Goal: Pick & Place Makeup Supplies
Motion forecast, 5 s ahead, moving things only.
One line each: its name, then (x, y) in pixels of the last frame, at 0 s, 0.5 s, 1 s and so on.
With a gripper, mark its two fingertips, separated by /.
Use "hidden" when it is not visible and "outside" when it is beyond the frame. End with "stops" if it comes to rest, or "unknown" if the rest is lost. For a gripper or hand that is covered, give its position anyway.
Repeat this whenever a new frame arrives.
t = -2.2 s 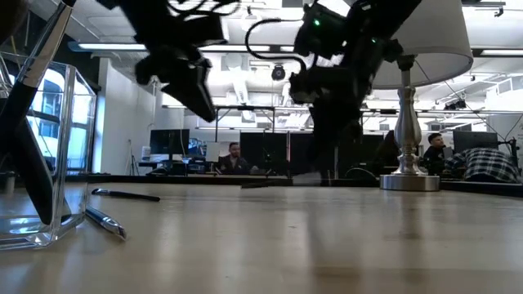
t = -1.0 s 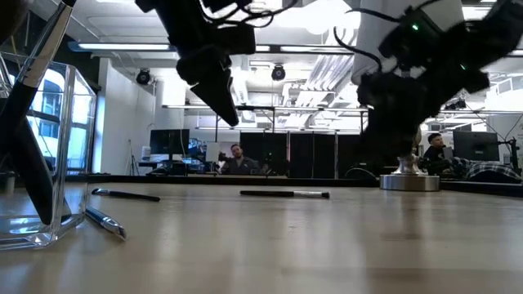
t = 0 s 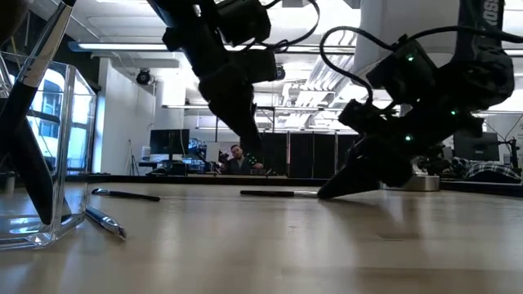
thick black makeup brush: (284, 194) (280, 194) (276, 193) (267, 187) (254, 175) (251, 177) (249, 179) (252, 172) (242, 140) (217, 111) hidden
robot's left gripper: (260, 149)/(258, 148) (268, 144)/(268, 142) (268, 150)/(268, 149) (260, 180)/(259, 182) (263, 179)/(262, 181) (251, 185)/(249, 186) (245, 193)/(245, 194) (246, 190)/(246, 190) (244, 162)/(244, 161) (212, 62)/(212, 60) outside
robot's right gripper: (326, 210)/(327, 205) (324, 210)/(324, 210) (310, 193)/(310, 193) (304, 182)/(304, 182) (285, 167)/(285, 167) (285, 167)/(285, 167) (284, 165)/(284, 165) (289, 165)/(289, 164) (343, 138)/(342, 139) (367, 134)/(367, 136) (353, 91)/(354, 91)

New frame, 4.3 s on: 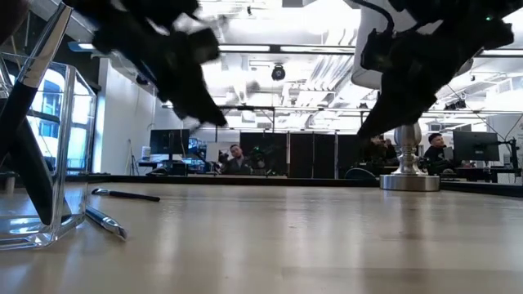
thick black makeup brush: (217, 111) hidden hidden hidden hidden (52, 78) (39, 111) (38, 113) (36, 111) stops
makeup brush with long silver ferrule: (26, 88) (26, 88) (26, 88) (38, 78) (53, 66) (48, 69) (22, 89) (23, 90) (20, 88) (15, 85) (15, 85)
robot's left gripper: (225, 127)/(225, 127) outside outside outside outside outside outside (144, 15)/outside outside outside outside
robot's right gripper: (361, 137)/(361, 139) (351, 102)/(351, 103) (364, 85)/(365, 85) (387, 72)/(387, 72) (381, 73)/(381, 73) (377, 73)/(377, 74) (377, 73)/(377, 73) (383, 73)/(383, 73) (373, 73)/(373, 73) (372, 76)/(372, 76) (376, 83)/(376, 83)

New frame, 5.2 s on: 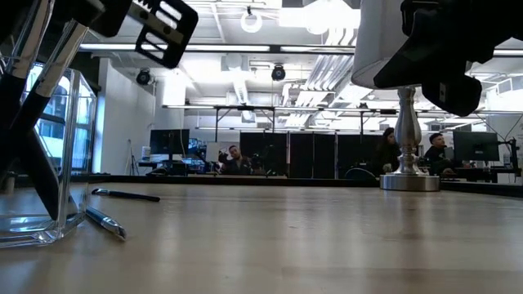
thin black makeup brush: (126, 195) (126, 195) (126, 195) (126, 195) (126, 195) (126, 195) (125, 195) (119, 196) (120, 196) (120, 196) (114, 195)
robot's left gripper: outside (153, 6)/(151, 4) (144, 79)/(143, 78) (84, 125)/(83, 124) (79, 122)/(79, 122) (75, 124)/(75, 123) (76, 124)/(75, 124) (79, 124)/(78, 124) (92, 120)/(92, 119) (96, 120)/(96, 119) (96, 120)/(96, 119)
robot's right gripper: (378, 83)/(378, 83) (371, 78)/(371, 78) (328, 85)/(328, 85) (242, 114)/(242, 114) (186, 131)/(191, 134) (172, 163)/(183, 167) (149, 181)/(162, 182) (204, 227)/(206, 226) (248, 202)/(249, 202) (175, 170)/(180, 170) (168, 217)/(173, 215)

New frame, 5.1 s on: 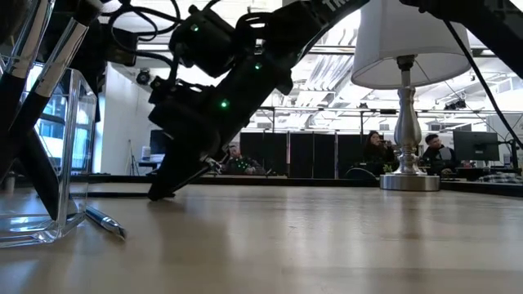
thin black makeup brush: (113, 195) (114, 195) (116, 195) (151, 195) (186, 195) (196, 194) (198, 194) (201, 194) (205, 194) (208, 194) (221, 190)
robot's left gripper: (96, 119)/(96, 119) (108, 119)/(108, 118) (107, 119)/(108, 119) (130, 109)/(130, 109) (128, 147)/(132, 143) (143, 181)/(137, 186) (146, 200)/(139, 207) (137, 208)/(137, 209) (146, 207)/(146, 207) (151, 204)/(151, 204) (164, 200)/(164, 200)
robot's right gripper: (168, 210)/(171, 208) (155, 164)/(158, 163) (180, 219)/(180, 215) (224, 224)/(224, 224) (261, 212)/(261, 212) (259, 212)/(259, 212) (259, 212)/(259, 212) (257, 174)/(257, 174) (264, 149)/(265, 150) (312, 114)/(312, 115) (321, 115)/(322, 124)

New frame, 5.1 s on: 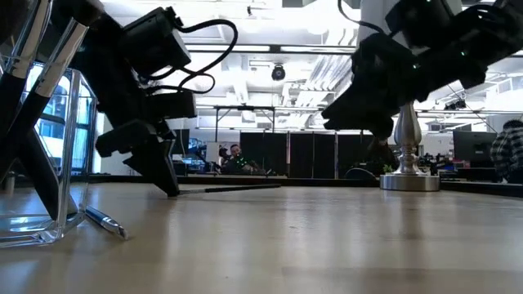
thin black makeup brush: (224, 189) (238, 179) (242, 176) (242, 174) (246, 171) (261, 173) (281, 181) hidden hidden hidden (266, 1)
robot's left gripper: (171, 197)/(171, 197) (191, 189)/(191, 189) (193, 188)/(193, 188) (198, 184)/(198, 184) (199, 183)/(199, 183) (204, 179)/(204, 179) (211, 156)/(212, 159) (202, 105)/(205, 103) (245, 31)/(247, 21) outside outside
robot's right gripper: (322, 115)/(324, 125) (292, 131)/(291, 133) (277, 161)/(275, 159) (281, 167)/(277, 166) (281, 168)/(279, 167) (286, 171)/(286, 171) (307, 181)/(307, 181) (323, 131)/(324, 132) (293, 25)/(293, 25) (289, 17)/(289, 18) (266, 12)/(266, 13)

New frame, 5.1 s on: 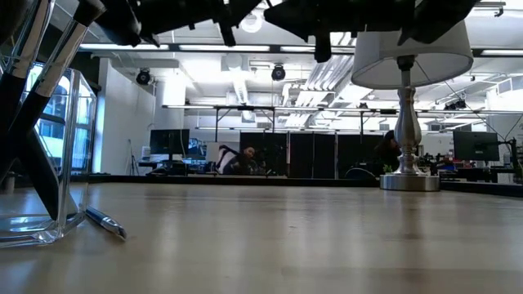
thin black makeup brush: (266, 1) (266, 1) (266, 1) (265, 1) (265, 5) (266, 33) (266, 40) (266, 42) (266, 42) (272, 54) (269, 31)
robot's left gripper: outside outside outside outside outside (274, 26)/(274, 25) (274, 31)/(274, 30) (275, 32)/(275, 31) (275, 33)/(274, 24) (250, 28)/(251, 11) (187, 62)/(187, 61)
robot's right gripper: (266, 12)/(266, 13) (266, 12)/(266, 13) (265, 13)/(265, 13) (265, 13)/(265, 13) (264, 23)/(265, 25) (263, 46)/(266, 56) (252, 46)/(256, 54) (254, 50)/(257, 57) (254, 51)/(254, 52) (260, 64)/(260, 65) (252, 39)/(252, 40)

